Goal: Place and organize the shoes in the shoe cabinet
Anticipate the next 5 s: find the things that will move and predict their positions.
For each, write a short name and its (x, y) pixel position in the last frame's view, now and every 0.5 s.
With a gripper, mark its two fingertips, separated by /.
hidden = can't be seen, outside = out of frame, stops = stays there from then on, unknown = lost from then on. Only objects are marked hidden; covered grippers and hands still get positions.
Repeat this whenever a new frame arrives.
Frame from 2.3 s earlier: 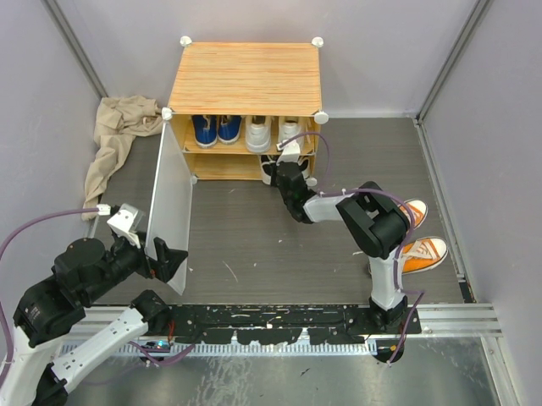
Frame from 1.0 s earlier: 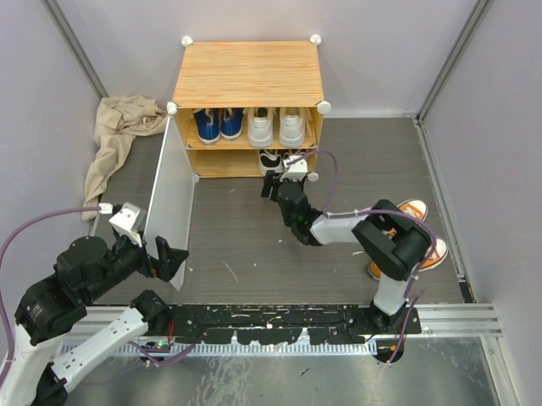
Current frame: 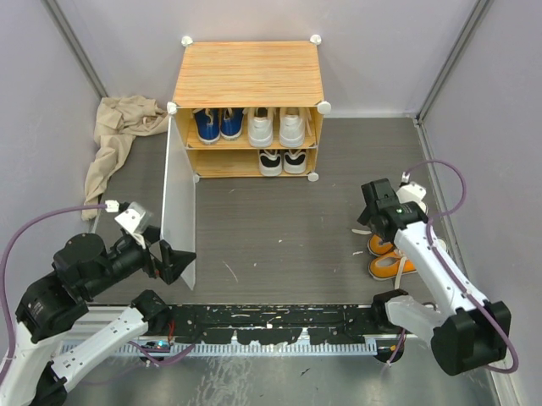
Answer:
orange sneaker with loose laces: (398, 228) (398, 228) (398, 227) (369, 226) (284, 225) (225, 224) (222, 222) (222, 222) (223, 218) (217, 188) (213, 170)
orange sneaker: (408, 258) (408, 258) (408, 256) (385, 252) (311, 239) (255, 224) (251, 220) (249, 219) (250, 216) (245, 189) (242, 172)
robot's left gripper: (169, 233)/(195, 253) (173, 234)/(198, 255) (172, 233)/(197, 255) (170, 233)/(196, 253) (166, 231)/(193, 250) (162, 234)/(190, 252) stops
robot's right gripper: (372, 223)/(398, 240) (381, 232)/(400, 251) (383, 250)/(394, 267) (379, 253)/(379, 254) (306, 255)/(307, 256) (238, 234)/(254, 230) (235, 234)/(256, 229) (236, 241)/(254, 238) (249, 233)/(250, 233) (244, 198)/(245, 198) (225, 177)/(236, 177)

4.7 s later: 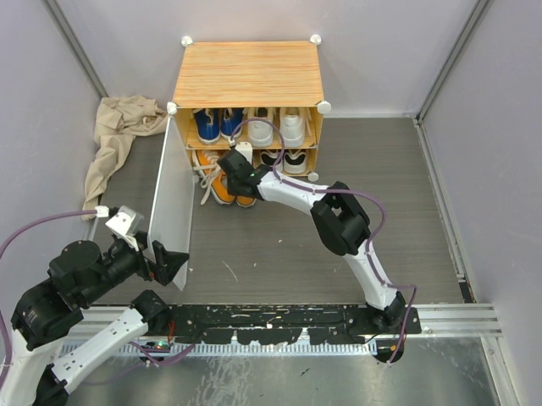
orange sneaker: (242, 175) (241, 170) (240, 167) (240, 167) (241, 165) (243, 150) stops
robot's right gripper: (235, 188)/(235, 188) (222, 174)/(237, 175) (225, 183)/(243, 181) (240, 188)/(251, 186) (246, 179)/(248, 178) (246, 161)/(248, 161) (238, 162)/(249, 160) (238, 179)/(258, 175) (217, 186)/(234, 178) (215, 182)/(222, 179) (218, 176)/(220, 175)

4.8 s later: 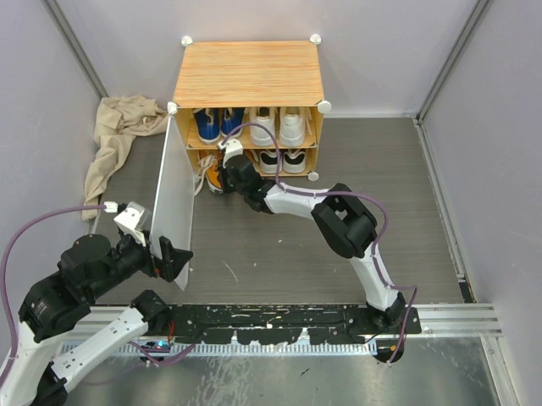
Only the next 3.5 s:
white cabinet door: (174, 204) (174, 204) (174, 204) (175, 204) (179, 203) (199, 197) (223, 179) (241, 153)
orange sneaker with loose laces: (213, 165) (214, 158) (215, 151) (215, 150) (215, 150) (215, 150) hidden hidden
robot's left gripper: (163, 237)/(191, 252) (163, 237)/(191, 252) (164, 237)/(192, 252) (166, 236)/(194, 251) (168, 233)/(196, 248) (193, 212)/(217, 230) (251, 167)/(276, 182) (278, 137)/(304, 153)
robot's right gripper: (219, 178)/(220, 178) (217, 168)/(218, 168) (217, 159)/(218, 159) (208, 166)/(224, 161) (224, 176)/(250, 167) (278, 196)/(308, 187) (336, 197)/(369, 197) (330, 206)/(363, 206)

